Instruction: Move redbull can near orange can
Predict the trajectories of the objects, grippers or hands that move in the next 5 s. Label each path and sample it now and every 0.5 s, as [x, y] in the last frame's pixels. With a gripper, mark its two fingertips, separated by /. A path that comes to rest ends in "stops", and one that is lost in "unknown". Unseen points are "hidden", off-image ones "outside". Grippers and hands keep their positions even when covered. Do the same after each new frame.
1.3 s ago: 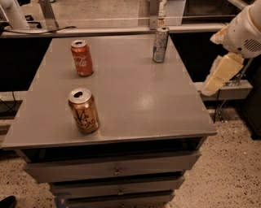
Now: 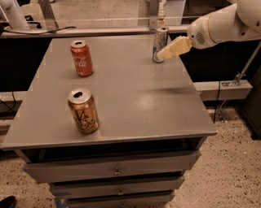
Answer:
silver and blue Red Bull can: [160, 45] [160, 45] [160, 45] [160, 45] [160, 45] [160, 45] [160, 44] [160, 44] [159, 48] [157, 55] [154, 65]
robot gripper with yellow fingers: [159, 57]/[166, 48] [158, 56]/[164, 47] [152, 52]/[159, 44] [146, 49]/[154, 41] [145, 49]/[153, 40] [148, 47]/[153, 39] [152, 43]/[155, 39] [152, 42]/[155, 39] [150, 47]/[154, 42] [148, 54]/[152, 48] [145, 67]/[148, 59]

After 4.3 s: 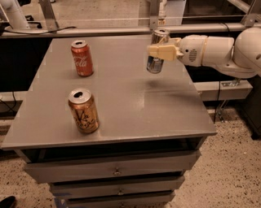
silver and blue Red Bull can: [158, 51] [155, 62] [146, 75] [135, 90] [124, 104] [117, 109] [113, 112] stops
robot gripper with yellow fingers: [149, 50]/[153, 45] [146, 63]/[149, 55] [137, 77]/[141, 68] [125, 93]/[130, 83] [114, 108]/[118, 97] [108, 115]/[112, 101] [104, 121]/[108, 104] [103, 121]/[108, 104] [101, 126]/[108, 103] [108, 143]/[112, 92] [113, 145]/[115, 88]

